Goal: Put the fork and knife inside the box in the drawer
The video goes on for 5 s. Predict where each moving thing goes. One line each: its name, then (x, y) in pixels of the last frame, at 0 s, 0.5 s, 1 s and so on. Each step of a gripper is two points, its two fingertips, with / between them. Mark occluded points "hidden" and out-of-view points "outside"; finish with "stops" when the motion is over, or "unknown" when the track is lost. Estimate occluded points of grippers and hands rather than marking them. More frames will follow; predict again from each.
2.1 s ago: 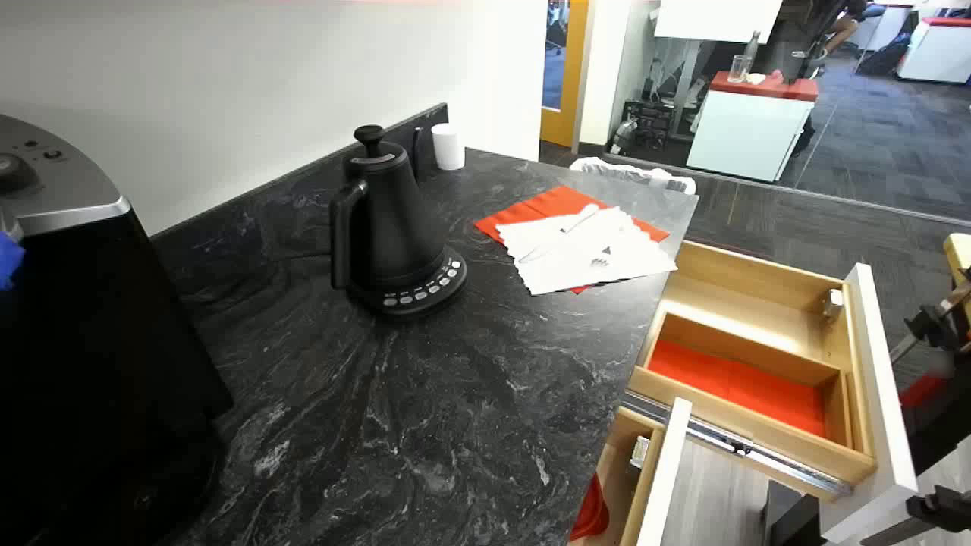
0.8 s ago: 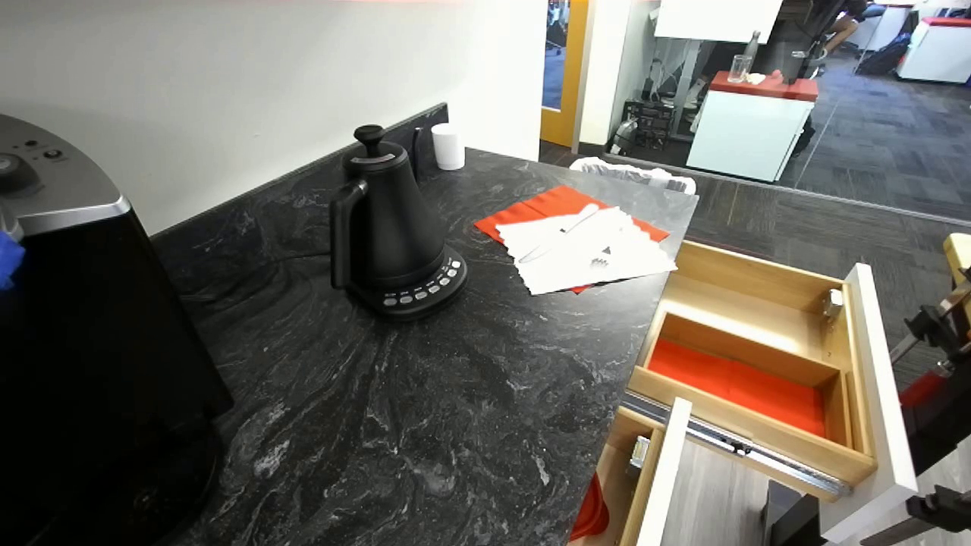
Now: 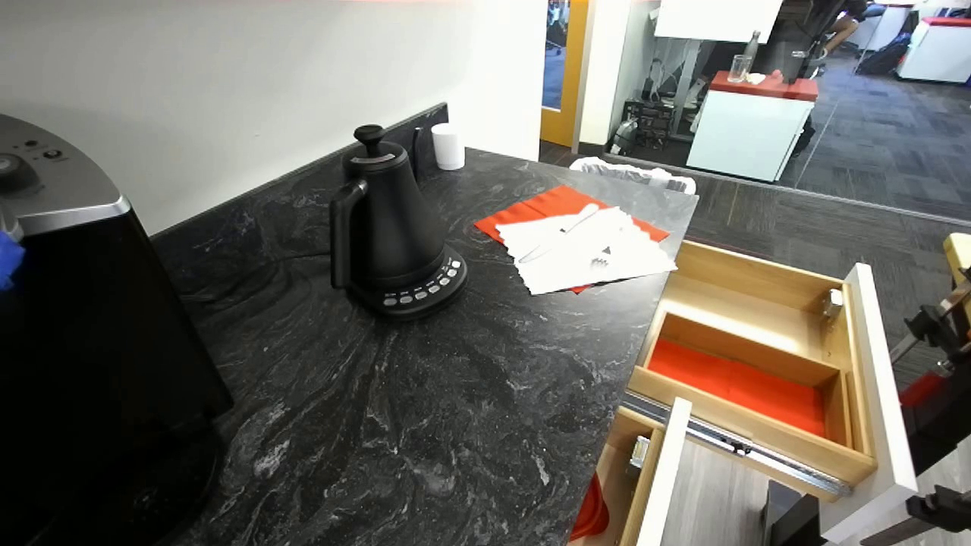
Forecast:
gripper: outside (734, 81)/(731, 91) (673, 100)/(630, 108) (666, 123)/(610, 127) (682, 150)/(619, 152) (683, 154)/(620, 155) (678, 174)/(616, 171) (683, 217)/(624, 208) (659, 220)/(609, 206) (637, 231)/(592, 215) (634, 248)/(589, 233)

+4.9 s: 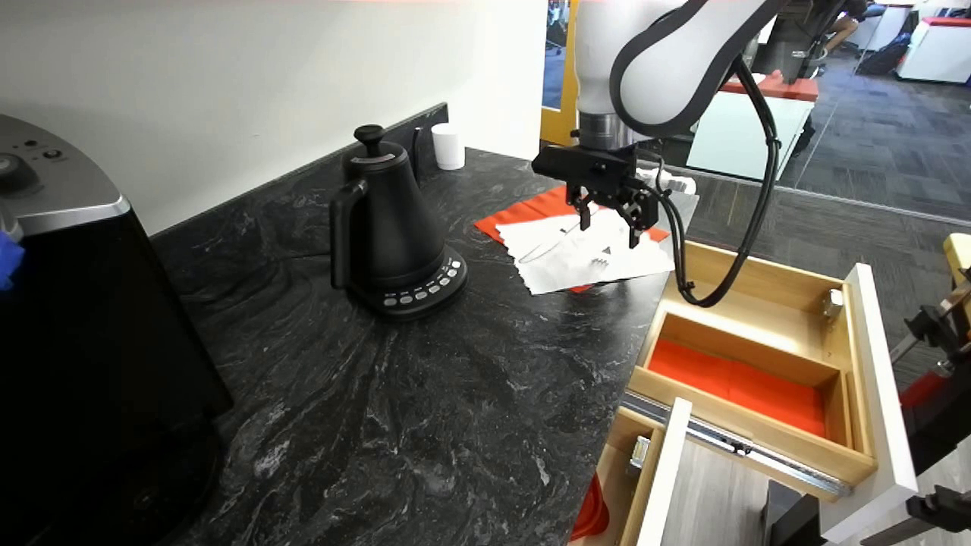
silver fork: (611, 243) (611, 243) (614, 241) (617, 239) (621, 237) (611, 212) (607, 208) (611, 218) (616, 231) stops
silver knife: (560, 235) (560, 235) (565, 235) (573, 235) stops
red cloth napkin: (569, 234) (569, 234) (573, 234) (580, 234) (587, 234) stops
gripper: (631, 244)/(587, 228) (640, 251)/(595, 236) (642, 247)/(600, 233) (632, 245)/(611, 238) (625, 240)/(620, 238) (616, 213)/(611, 211) (613, 208)/(609, 206) (617, 218)/(612, 215) (621, 233)/(617, 231) (629, 237)/(611, 227) (635, 238)/(606, 223)

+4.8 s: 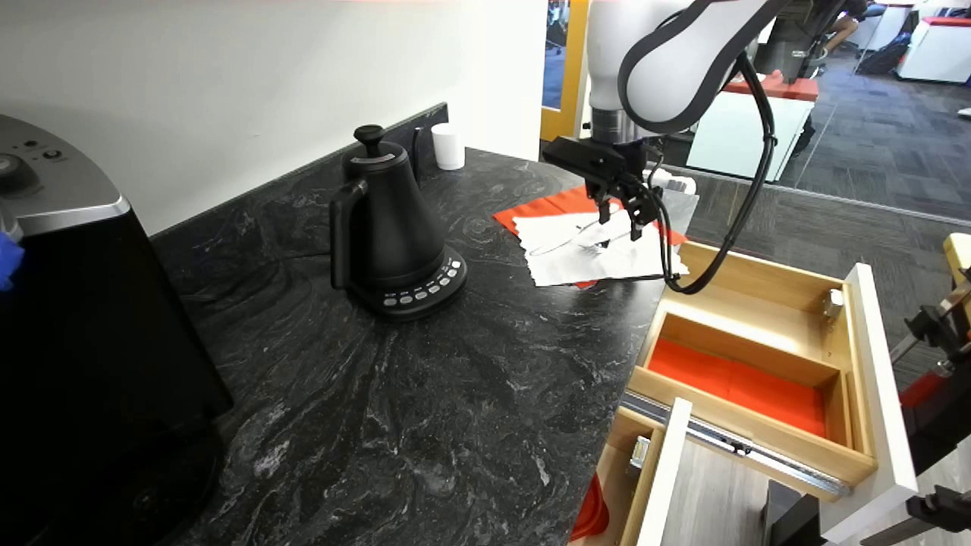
silver fork: (617, 235) (617, 235) (613, 231) (615, 217) (640, 176) (695, 173) (749, 171) (794, 168) (737, 163) (729, 173) (729, 227)
gripper: (635, 238)/(606, 222) (629, 237)/(612, 228) (617, 231)/(614, 229) (615, 220)/(612, 218) (641, 179)/(639, 177) (715, 173)/(713, 172) (797, 174)/(795, 173) (778, 178)/(776, 177) (725, 168)/(723, 166) (736, 158)/(736, 156) (710, 236)/(710, 235)

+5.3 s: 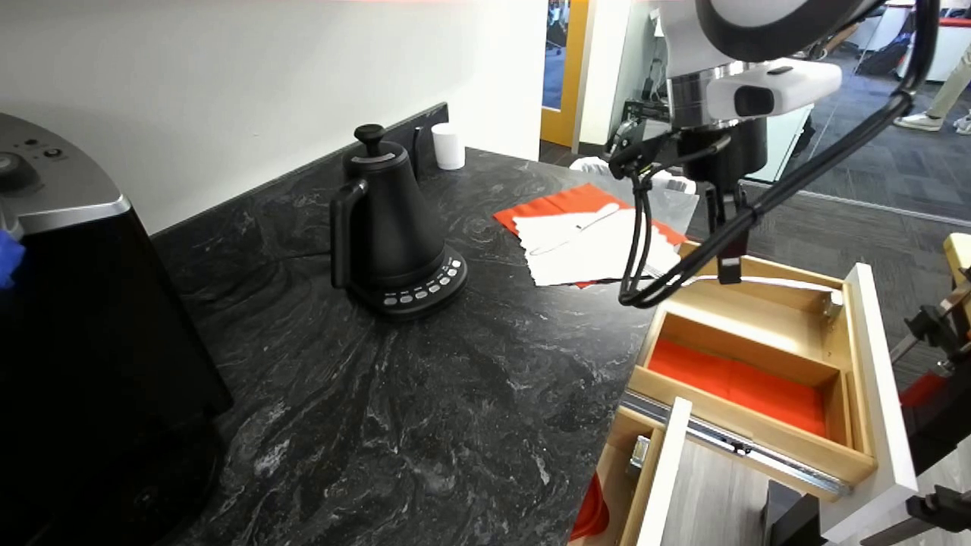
silver fork: (739, 281) (783, 285) (792, 288) (763, 304) (741, 323) (737, 330) (733, 352) (728, 370) stops
gripper: (730, 279)/(729, 277) (778, 286)/(777, 283) (794, 286)/(793, 283) (764, 309)/(763, 306) (737, 322)/(737, 319) (732, 330)/(732, 327) (735, 336)/(734, 323) (735, 325)/(735, 293) (735, 268)/(736, 230) (726, 243)/(715, 198) (695, 216)/(686, 174)

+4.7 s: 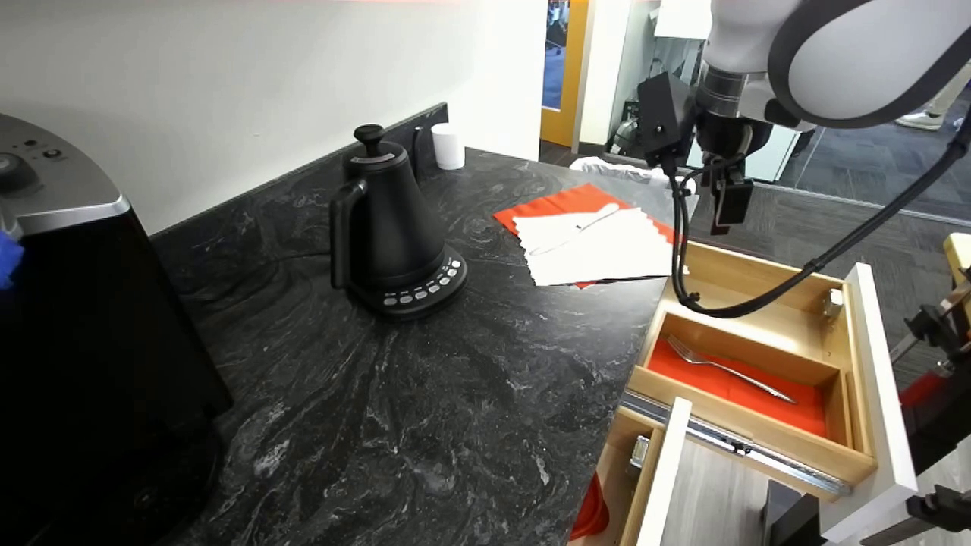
gripper: (718, 230)/(708, 186) (668, 213)/(660, 173) (633, 223)/(622, 188) (634, 222)/(613, 188) (635, 219)/(612, 186) (636, 217)/(613, 184) (637, 216)/(608, 188) (621, 221)/(590, 196) (596, 227)/(565, 203) (588, 223)/(558, 201) (586, 223)/(557, 203)

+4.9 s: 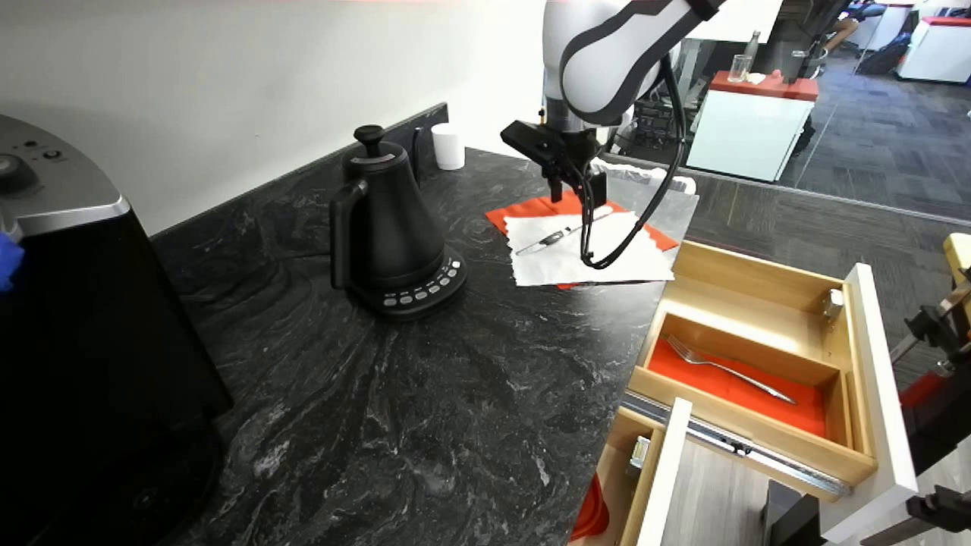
gripper: (587, 222)/(558, 202) (583, 226)/(555, 207) (586, 230)/(557, 211) (585, 229)/(556, 211) (584, 227)/(553, 208) (609, 230)/(576, 212) (625, 236)/(590, 217) (633, 241)/(596, 220) (630, 229)/(594, 207) (626, 228)/(591, 205) (622, 226)/(587, 203)

